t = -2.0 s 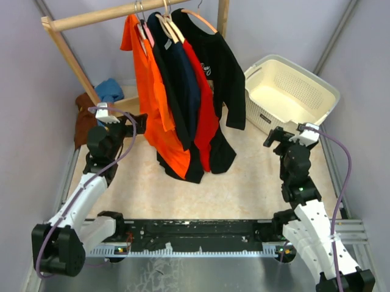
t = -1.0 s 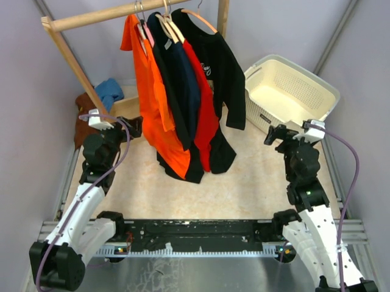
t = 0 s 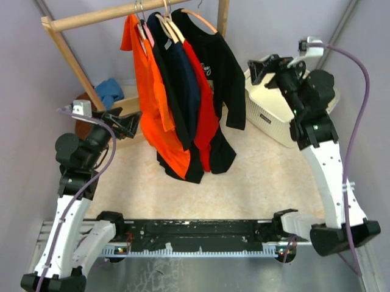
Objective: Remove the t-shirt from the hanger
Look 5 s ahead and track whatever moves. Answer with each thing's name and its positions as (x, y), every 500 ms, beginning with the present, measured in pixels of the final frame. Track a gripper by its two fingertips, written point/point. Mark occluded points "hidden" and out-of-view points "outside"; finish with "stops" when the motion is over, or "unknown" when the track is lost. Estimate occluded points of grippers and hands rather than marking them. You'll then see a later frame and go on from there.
black printed t-shirt: (218, 88) (218, 88) (218, 88) (217, 89) (217, 88) (215, 87) (217, 86) (219, 87) (228, 98) (234, 111) (240, 120)
peach plastic hanger: (199, 23) (199, 23) (199, 23) (198, 23) (198, 23) (197, 22) (202, 20) (210, 19) (226, 39) (236, 60) (247, 73)
robot's left gripper: (122, 108)/(140, 111) (120, 107)/(138, 112) (120, 108)/(138, 113) (119, 108)/(137, 113) (118, 109)/(137, 113) (118, 108)/(137, 112) (122, 108)/(139, 115) (128, 109)/(143, 119) (131, 107)/(144, 116) (131, 85)/(146, 94) (170, 79)/(190, 91)
robot's right gripper: (250, 61)/(272, 60) (235, 34)/(251, 30) (218, 34)/(231, 30) (206, 39)/(216, 35) (205, 40)/(212, 37) (207, 38)/(210, 37) (208, 35)/(210, 34) (218, 35)/(221, 34) (239, 62)/(242, 61) (246, 83)/(249, 82) (256, 96)/(259, 95)

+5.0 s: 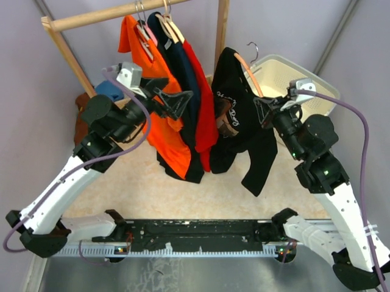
black printed t-shirt: (241, 120) (248, 140) (252, 148) (252, 150) stops
peach plastic hanger: (248, 74) (255, 96) (262, 105) (261, 108) (260, 109) stops
robot's left gripper: (172, 80)/(192, 92) (214, 94)/(237, 109) (225, 95)/(247, 106) (225, 92)/(245, 101) (227, 94)/(246, 102) (227, 93)/(246, 102) (229, 91)/(248, 98) (231, 93)/(249, 101) (231, 93)/(249, 100) (233, 90)/(251, 97) (243, 94)/(243, 94)
robot's right gripper: (257, 97)/(260, 96) (263, 117)/(266, 116) (271, 127)/(273, 126) (269, 130)/(272, 130) (269, 131)/(271, 130) (268, 131)/(271, 130) (270, 132)/(273, 131) stops

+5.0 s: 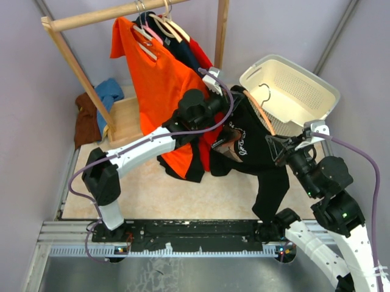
black printed t-shirt: (253, 152) (250, 149) (248, 146) (246, 145) (244, 148) (243, 150) (243, 150) (243, 150) (244, 147) (246, 128) (242, 121)
peach plastic hanger: (260, 113) (259, 112) (258, 112) (256, 112) (250, 113) (245, 113) (244, 113) (245, 113) (249, 104) (248, 75) (236, 67)
robot's left gripper: (243, 94)/(243, 94) (253, 107)/(253, 107) (252, 114)/(261, 124) (234, 101)/(248, 118) (244, 101)/(257, 120) (248, 95)/(260, 115) (253, 98)/(259, 109) (256, 98)/(256, 98) (263, 88)/(263, 88) (257, 50)/(257, 50) (244, 45)/(244, 45)
robot's right gripper: (269, 134)/(271, 134) (264, 130)/(266, 130) (263, 128)/(265, 128) (261, 128)/(264, 128) (256, 130)/(258, 129) (253, 131)/(255, 130) (252, 131)/(254, 130) (252, 131)/(254, 130) (243, 127)/(266, 118) (260, 116)/(287, 108) (269, 131)/(289, 126)

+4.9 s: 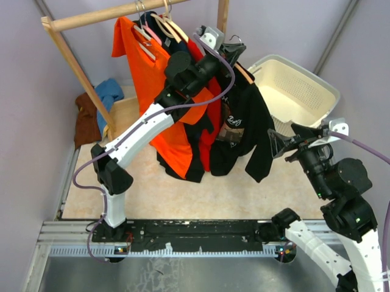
black printed t-shirt: (242, 122) (242, 119) (243, 116) (241, 117) (238, 117) (235, 118) (226, 119) (228, 129) (228, 135) stops
peach plastic hanger: (236, 68) (233, 64) (229, 61) (232, 65) (232, 67) (232, 68) (227, 83) (215, 112) (207, 126) (205, 127) (204, 128)
robot's left gripper: (245, 46)/(245, 46) (241, 40)/(241, 40) (228, 22)/(228, 22) (226, 20)/(226, 20) (221, 16)/(221, 16) (218, 12)/(218, 12) (226, 27)/(226, 27) (234, 71)/(234, 71) (229, 88)/(229, 88) (228, 90)/(228, 90) (227, 91)/(227, 91)
robot's right gripper: (270, 128)/(291, 123) (266, 130)/(272, 129) (275, 142)/(275, 142) (270, 152)/(271, 152) (267, 154)/(268, 154) (264, 156)/(264, 156) (261, 145)/(269, 145) (251, 112)/(262, 109) (230, 104)/(239, 100) (224, 104)/(229, 100) (225, 103)/(225, 103)

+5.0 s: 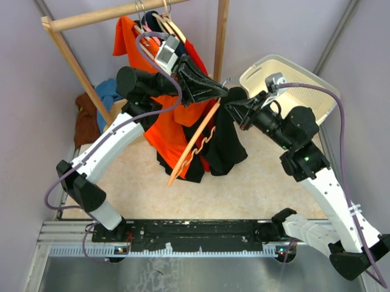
black printed t-shirt: (228, 136) (230, 135) (237, 131) (246, 109) (262, 91) (271, 86) (272, 92) (262, 118) stops
peach plastic hanger: (204, 128) (201, 132) (194, 137) (193, 134) (200, 128) (205, 124) (206, 122) (205, 120) (206, 119) (204, 123) (206, 123)
robot's left gripper: (227, 91)/(227, 91) (223, 98)/(223, 98) (208, 104)/(208, 104) (200, 95)/(200, 95) (213, 88)/(213, 88) (220, 83)/(220, 83) (220, 82)/(220, 82) (218, 80)/(218, 80) (217, 79)/(217, 79) (215, 84)/(215, 84) (213, 84)/(213, 84)
robot's right gripper: (225, 102)/(225, 102) (246, 95)/(246, 95) (254, 93)/(255, 93) (274, 49)/(274, 49) (303, 3)/(303, 3) outside (314, 13)/(315, 13) (297, 56)/(308, 60) (253, 85)/(267, 85) (236, 140)/(249, 139) (233, 141)/(245, 141)

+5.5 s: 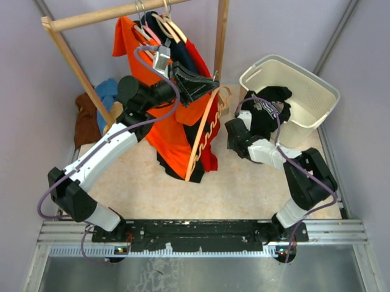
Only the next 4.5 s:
black printed t-shirt: (262, 119) (262, 119) (262, 118) (263, 118) (256, 105) (274, 86) (280, 87) (275, 102) stops
peach plastic hanger: (208, 122) (208, 122) (208, 122) (208, 122) (207, 122) (210, 120) (213, 114) (220, 97) (219, 89) (222, 86)
robot's left gripper: (218, 82)/(218, 82) (218, 81)/(218, 81) (218, 81)/(218, 81) (218, 81)/(218, 81) (215, 81)/(215, 81) (219, 79)/(219, 79) (223, 72)/(223, 72) (223, 52)/(223, 52) (219, 43)/(219, 43) (215, 38)/(215, 38)
robot's right gripper: (233, 142)/(242, 143) (234, 142)/(241, 142) (236, 143)/(239, 143) (239, 140)/(240, 140) (265, 69)/(266, 69) (301, 23)/(302, 23) (304, 37)/(307, 38) (280, 81)/(288, 83) (273, 74)/(282, 74) (257, 72)/(268, 71)

